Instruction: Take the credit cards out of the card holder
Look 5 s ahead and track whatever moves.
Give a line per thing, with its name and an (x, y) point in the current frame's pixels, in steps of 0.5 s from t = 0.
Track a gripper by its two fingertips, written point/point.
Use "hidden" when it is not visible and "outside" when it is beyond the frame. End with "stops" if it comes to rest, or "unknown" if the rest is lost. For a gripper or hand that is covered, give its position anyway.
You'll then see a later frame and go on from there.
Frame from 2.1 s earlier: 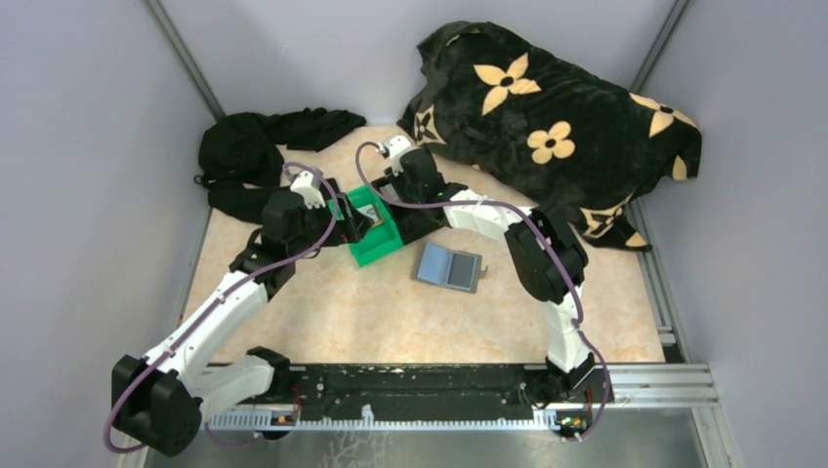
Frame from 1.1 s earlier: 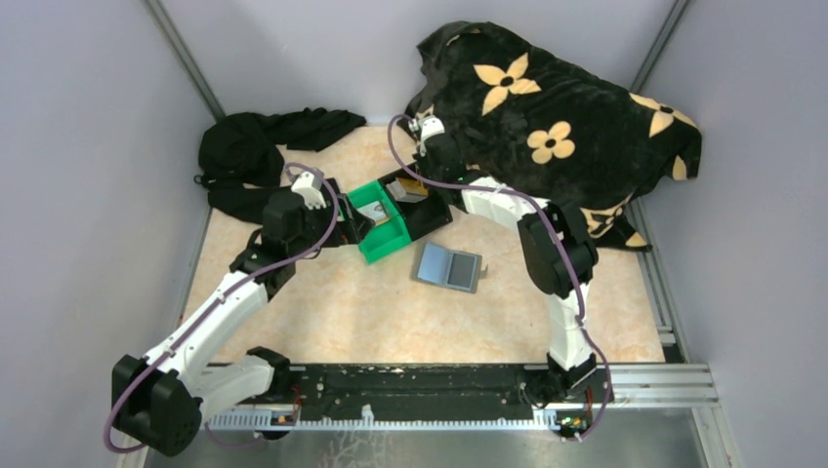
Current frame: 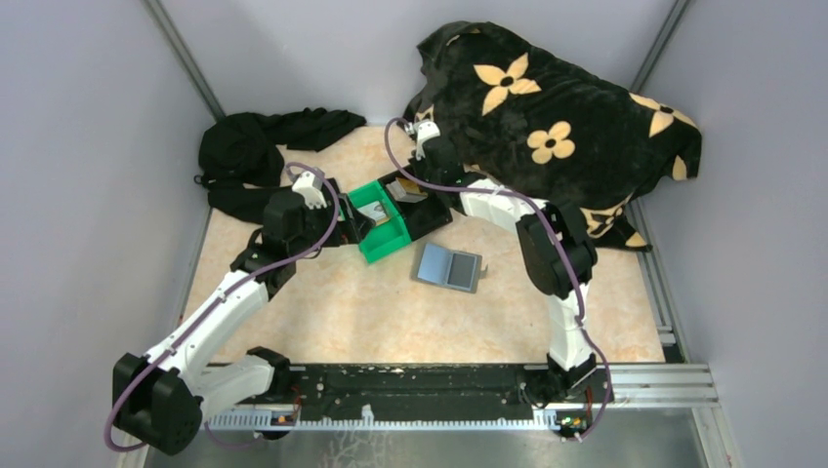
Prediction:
grey-blue card holder: (448, 268) (448, 268) (448, 268) (447, 268) (447, 268) (445, 267) (443, 267) (439, 265) (432, 266) stops
black credit card: (461, 270) (461, 270) (460, 270) (460, 270) (460, 270) (458, 269) (455, 268) hidden (427, 264) (416, 271) (419, 269)
robot's left gripper: (344, 223)/(373, 221) (345, 222)/(373, 220) (398, 242)/(418, 247) (424, 269)/(424, 269) (429, 274)/(429, 274) (431, 273)/(431, 273) (430, 273)/(430, 273) (430, 274)/(430, 274) (421, 280)/(421, 280) (408, 265)/(408, 265) (407, 292)/(407, 292)
robot's right gripper: (418, 176)/(418, 176) (412, 188)/(416, 186) (466, 224)/(469, 223) (476, 269)/(476, 269) (474, 272)/(474, 272) (475, 275)/(475, 275) (469, 272)/(469, 272) (461, 266)/(461, 266) (454, 262)/(454, 262) (453, 266)/(453, 266) (436, 265)/(439, 264)

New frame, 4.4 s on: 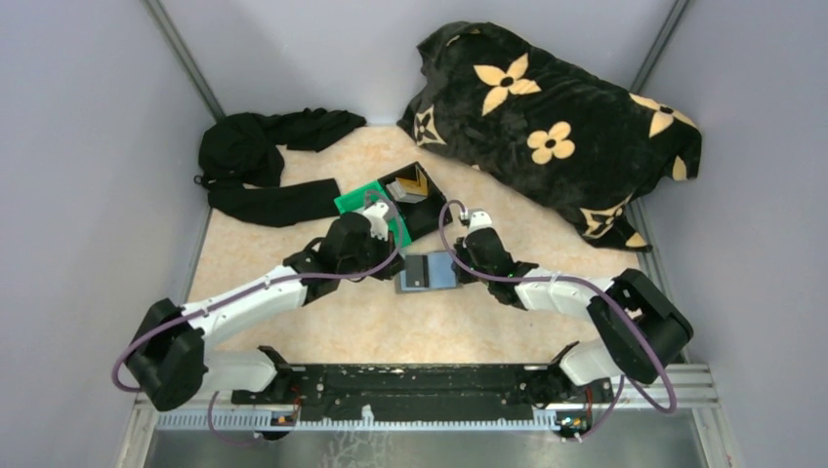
grey-blue card holder: (428, 271) (428, 271) (427, 270) (432, 270) (434, 270) (435, 269) (438, 269) (452, 268) stops
black credit card: (415, 271) (418, 270) (421, 268) (425, 265) (426, 264) (428, 264) (432, 265) (442, 270) stops
robot's left gripper: (407, 265)/(407, 265) (409, 289)/(409, 289) (412, 289)/(412, 289) (411, 276)/(411, 276) (418, 271)/(418, 271) (426, 269)/(426, 269) (422, 275)/(422, 275) (418, 261)/(418, 261) (429, 276)/(429, 276) (435, 283)/(435, 283) (435, 283)/(435, 283)
robot's right gripper: (453, 265)/(453, 265) (442, 264)/(445, 263) (425, 280)/(434, 278) (430, 277)/(436, 277) (430, 275)/(436, 275) (430, 274)/(436, 274) (429, 272)/(434, 272) (464, 270)/(466, 270) (463, 272)/(465, 272) (459, 272)/(466, 272) (453, 273)/(457, 273)

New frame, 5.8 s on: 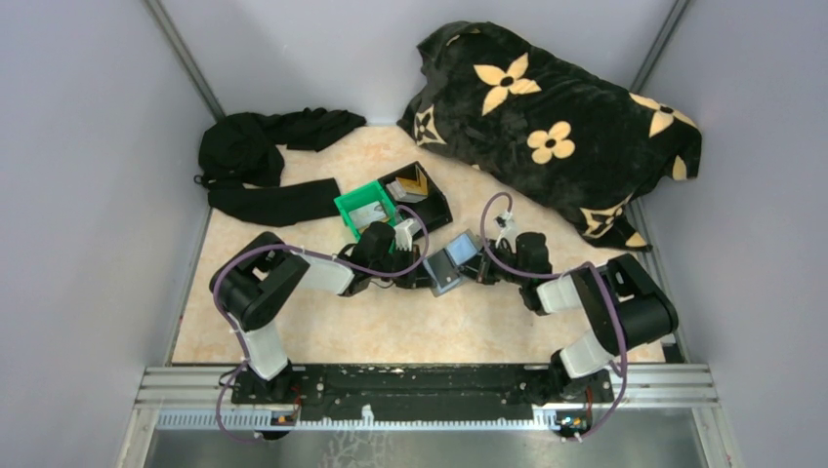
black credit card: (442, 269) (462, 252) (466, 237) (455, 245) (446, 244) (436, 234) (412, 217) (380, 204) hidden hidden hidden
robot's left gripper: (436, 283)/(436, 283) (435, 283)/(436, 283) (422, 249)/(438, 257) (421, 235)/(434, 243) (436, 234)/(442, 242) (443, 248)/(443, 248) (402, 205)/(402, 205) (366, 202)/(366, 202) stops
robot's right gripper: (456, 267)/(456, 267) (475, 259)/(475, 259) (481, 237)/(481, 237) (467, 247)/(467, 247) (465, 252)/(465, 252) (467, 251)/(469, 250) (471, 242)/(476, 241) (466, 248)/(471, 248) (465, 249)/(469, 248) stops

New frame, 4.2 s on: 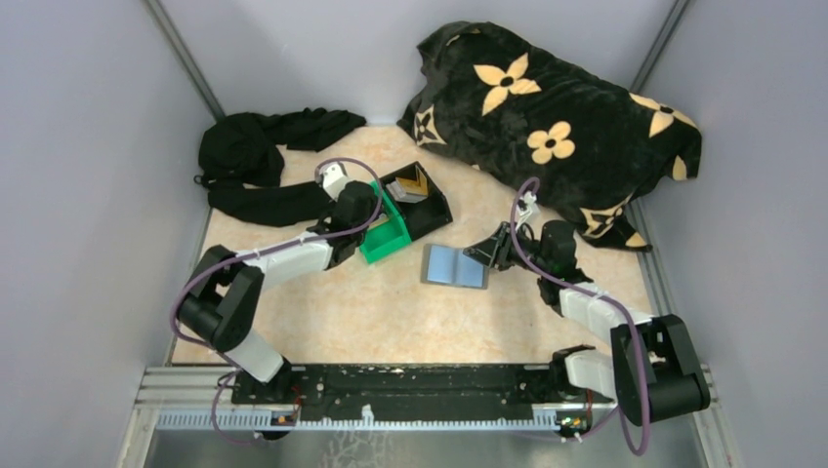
robot's left gripper: (372, 199)/(372, 199) (370, 202)/(370, 202) (366, 200)/(366, 200) (352, 207)/(367, 196) (348, 193)/(359, 186) (373, 189)/(385, 183) (364, 209)/(378, 199) (365, 203)/(380, 193) (373, 186)/(400, 176) (348, 205)/(378, 195) (343, 207)/(374, 197)
robot's right gripper: (465, 249)/(469, 249) (463, 253)/(468, 253) (463, 254)/(467, 253) (462, 253)/(466, 253) (461, 253)/(465, 253) (461, 253)/(465, 253) (461, 253)/(465, 253) (461, 253)/(465, 253) (469, 219)/(469, 219) (440, 181)/(441, 181) (434, 188)/(434, 188)

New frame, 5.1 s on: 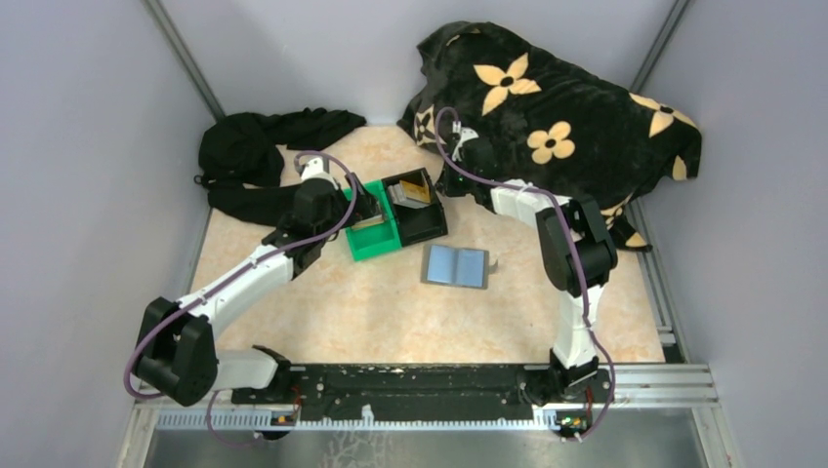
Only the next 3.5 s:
robot's right gripper: (434, 187)/(434, 187) (434, 180)/(434, 180) (430, 177)/(431, 177) (422, 185)/(423, 185) (411, 192)/(412, 192) (419, 192)/(420, 192) (452, 193)/(477, 190) (483, 218)/(510, 218)

